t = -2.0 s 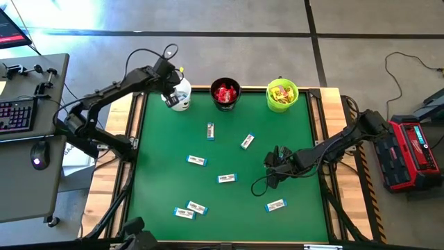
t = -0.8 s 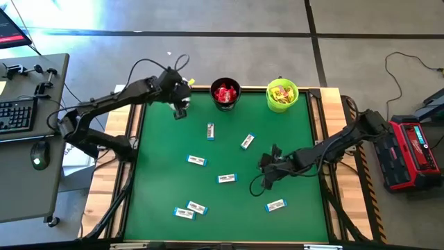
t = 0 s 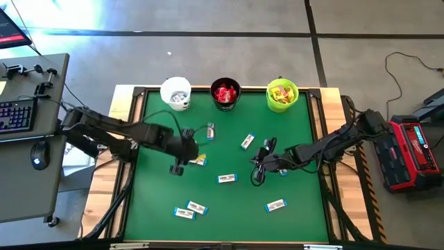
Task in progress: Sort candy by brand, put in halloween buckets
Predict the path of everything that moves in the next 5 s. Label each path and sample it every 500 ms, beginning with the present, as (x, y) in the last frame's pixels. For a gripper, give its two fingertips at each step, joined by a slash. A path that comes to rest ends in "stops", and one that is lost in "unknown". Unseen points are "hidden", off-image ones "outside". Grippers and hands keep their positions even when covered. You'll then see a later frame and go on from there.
white and blue candy bar: (196, 160) hidden hidden hidden hidden hidden (199, 145) (199, 143) (199, 143) (200, 143) (202, 146)
robot's left gripper: (195, 152)/(193, 158) (200, 158)/(197, 168) (202, 154)/(198, 163) (198, 157)/(196, 165) (198, 159)/(196, 163) (197, 158)/(196, 161) (195, 139)/(194, 142) (188, 126)/(189, 130) (195, 135)/(195, 139) (195, 136)/(195, 136) (201, 143)/(201, 143)
robot's right gripper: (248, 160)/(248, 160) (248, 160)/(248, 160) (249, 161)/(249, 161) (249, 161)/(249, 161) (249, 159)/(249, 159) (250, 159)/(250, 159) (250, 159)/(250, 159) (250, 160)/(250, 160) (247, 160)/(247, 160) (239, 160)/(239, 160) (228, 160)/(228, 160)

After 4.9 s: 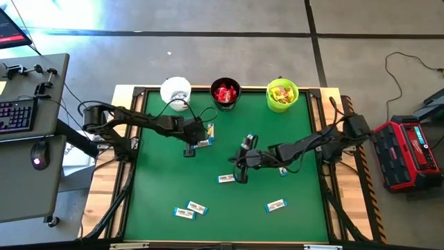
white and blue candy bar: (201, 144) (207, 154) (207, 154) (207, 154) (206, 154) (205, 155) (204, 155) (204, 155) (200, 145) (193, 126) (184, 97)
robot's left gripper: (199, 141)/(199, 142) (204, 153)/(204, 153) (193, 158)/(193, 159) (197, 153)/(195, 158) (199, 152)/(197, 158) (199, 154)/(197, 158) (198, 159)/(198, 159) (199, 159)/(199, 159) (196, 147)/(196, 147) (188, 122)/(188, 122) (181, 95)/(181, 95)
robot's right gripper: (229, 160)/(229, 160) (224, 158)/(224, 158) (218, 152)/(218, 152) (217, 151)/(217, 151) (214, 153)/(214, 153) (214, 153)/(214, 153) (214, 152)/(214, 152) (214, 154)/(214, 154) (218, 151)/(218, 151) stops

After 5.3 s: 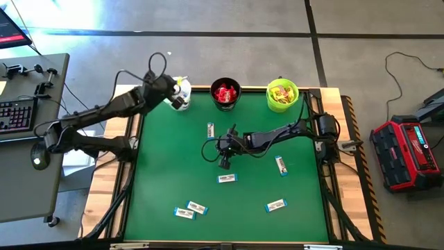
white and blue candy bar: (179, 81) (176, 72) hidden hidden hidden hidden (179, 97) stops
robot's left gripper: (174, 81)/(174, 81) (170, 82)/(170, 82) (173, 89)/(173, 89) (177, 89)/(178, 90) (189, 90)/(191, 95) (199, 124)/(199, 130) (187, 177)/(187, 182) (186, 197)/(187, 201) (184, 199)/(187, 204) (188, 203)/(190, 207) (190, 207)/(190, 209)
robot's right gripper: (217, 151)/(217, 151) (217, 151)/(217, 151) (217, 151)/(217, 151) (216, 152)/(216, 152) (214, 155)/(214, 155) (231, 158)/(231, 158) (236, 161)/(236, 161) stops

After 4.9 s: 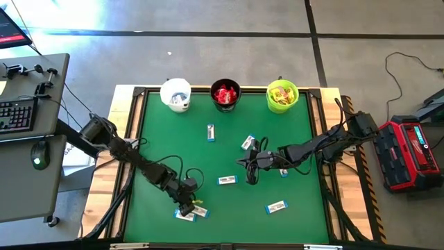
white and blue candy bar: (199, 211) (196, 205) (195, 184) (193, 151) (188, 115) (179, 85) (174, 74) hidden hidden hidden hidden
robot's left gripper: (189, 206)/(191, 209) (190, 204)/(190, 204) (190, 179)/(190, 179) (191, 149)/(191, 149) (187, 114)/(187, 114) (174, 89)/(174, 89) (171, 89)/(171, 89) (173, 93)/(173, 93) (175, 91)/(176, 92) (176, 83)/(179, 87) (194, 101)/(196, 107)

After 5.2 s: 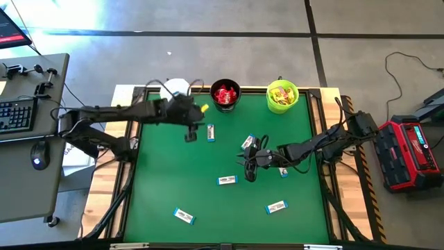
robot's left gripper: (204, 117)/(205, 123) (208, 134)/(208, 140) (213, 143)/(214, 148) (211, 137)/(212, 142) (211, 135)/(211, 140) (211, 136)/(211, 141) (210, 135)/(210, 137) (213, 134)/(213, 134) (213, 134)/(213, 136) (212, 128)/(213, 134) (212, 130)/(212, 130)

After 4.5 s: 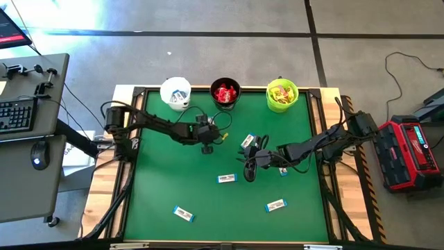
white and blue candy bar: (211, 126) (211, 125) (214, 127) hidden hidden hidden (195, 118) (194, 123) stops
robot's left gripper: (212, 128)/(213, 134) (212, 130)/(212, 130) (214, 131)/(214, 131) (214, 128)/(214, 128) (211, 122)/(211, 122) (204, 114)/(204, 114) (195, 103)/(195, 103) (192, 99)/(192, 99) (198, 121)/(198, 121) (197, 138)/(197, 138) (205, 147)/(205, 147)

